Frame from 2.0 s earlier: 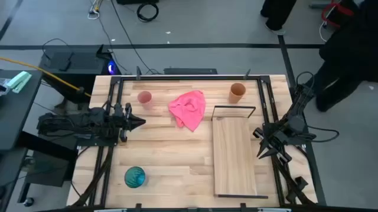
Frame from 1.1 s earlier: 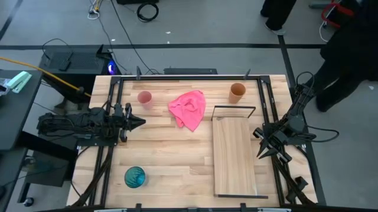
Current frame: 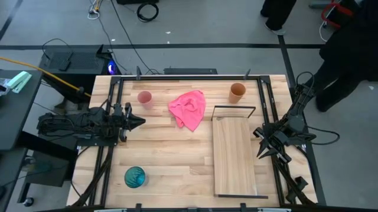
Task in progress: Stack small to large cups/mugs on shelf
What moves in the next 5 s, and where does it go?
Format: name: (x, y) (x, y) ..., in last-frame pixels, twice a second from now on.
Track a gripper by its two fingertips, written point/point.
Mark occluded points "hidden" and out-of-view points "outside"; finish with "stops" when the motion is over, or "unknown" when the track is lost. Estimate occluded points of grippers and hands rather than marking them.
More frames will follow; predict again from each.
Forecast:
robot's left gripper: (145, 120)/(145, 121) (129, 105)/(128, 106) (125, 102)/(125, 103) (125, 98)/(125, 99) (126, 86)/(127, 88) (129, 84)/(132, 85) (131, 88)/(134, 88) (134, 90)/(139, 91) (137, 92)/(142, 94) (138, 94)/(143, 96) (140, 94)/(144, 96)
robot's right gripper: (258, 159)/(257, 157) (263, 155)/(261, 153) (291, 122)/(288, 120) (273, 104)/(271, 103) (278, 83)/(277, 82) (278, 68)/(278, 67) (272, 76)/(272, 74) (268, 83)/(268, 81) (267, 83)/(267, 82) (267, 83)/(267, 82) (266, 86)/(266, 84)

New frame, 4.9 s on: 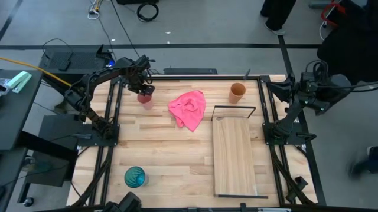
pink plastic cup: (145, 100) (147, 100) (153, 95) (172, 86) (189, 100) (195, 126) (197, 137) stops
robot's left gripper: (140, 94)/(145, 96) (142, 95)/(143, 95) (145, 92)/(145, 92) (167, 78)/(167, 78) (181, 90)/(181, 90) (191, 128)/(191, 128) (194, 131)/(194, 131) (195, 128)/(195, 128) (195, 129)/(196, 130) stops
robot's right gripper: (266, 85)/(266, 84) (265, 87)/(265, 85) (265, 87)/(265, 86) (265, 88)/(265, 86) (265, 87)/(265, 86) (261, 95)/(261, 94) (251, 116)/(251, 114) (244, 120)/(245, 119) stops

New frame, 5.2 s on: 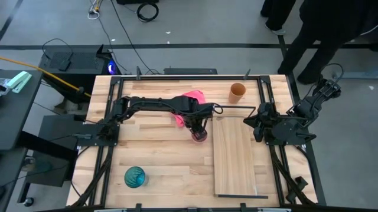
robot's left gripper: (194, 128)/(196, 131) (186, 113)/(189, 117) (162, 92)/(165, 95) (145, 94)/(148, 97) (138, 102)/(141, 103) (138, 106)/(141, 107) (140, 106)/(142, 107) (142, 105)/(145, 106) stops
robot's right gripper: (243, 121)/(244, 120) (238, 117)/(239, 116) (223, 116)/(224, 114) (208, 118)/(208, 116) (199, 114)/(199, 113) (199, 126)/(200, 124) (201, 128)/(202, 124) (199, 130)/(200, 127) (198, 128)/(199, 125) (200, 130)/(201, 126) (203, 131)/(204, 128)

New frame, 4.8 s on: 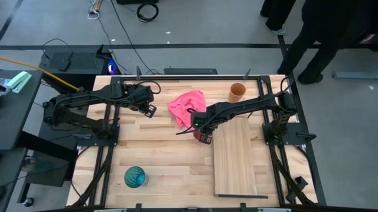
pink plastic cup: (201, 135) (202, 135) (204, 133) (216, 120) (244, 122) (237, 131) (236, 128) stops
robot's right gripper: (203, 131)/(204, 127) (203, 130)/(203, 129) (205, 128)/(205, 127) (215, 113)/(215, 113) (248, 116)/(248, 116) (240, 125)/(240, 125) (239, 122)/(239, 122) (237, 121)/(237, 121) (237, 122)/(238, 120) (239, 119)/(241, 116) (246, 85)/(248, 83)

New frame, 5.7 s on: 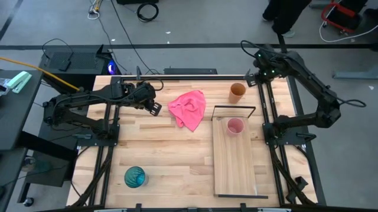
orange plastic cup: (237, 93) (237, 93) (237, 93) (237, 93) (238, 94) (238, 94) (237, 94) (236, 92) (235, 91) (232, 101) (230, 111)
robot's right gripper: (256, 82)/(258, 81) (244, 84)/(246, 84) (243, 87)/(246, 87) (243, 89)/(247, 88) (243, 91)/(247, 90) (244, 93)/(247, 93) (244, 92)/(245, 92) (244, 92)/(244, 92) (243, 77)/(243, 77) (243, 67)/(244, 67) (238, 94)/(238, 94)

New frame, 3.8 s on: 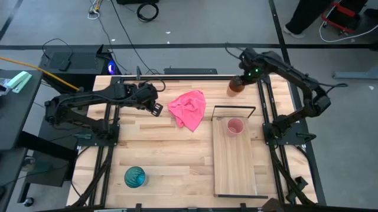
orange plastic cup: (236, 87) (233, 97) (231, 107) (235, 127) (242, 148) (245, 149) (244, 151) (242, 154) (240, 156) stops
robot's right gripper: (242, 85)/(242, 85) (245, 68)/(245, 68) (239, 77)/(239, 77) (245, 120)/(245, 120) (248, 141)/(248, 141) (252, 142)/(252, 142) (248, 143)/(248, 143) (245, 147)/(245, 147) (243, 148)/(243, 148) (243, 150)/(243, 150) (241, 150)/(242, 149)

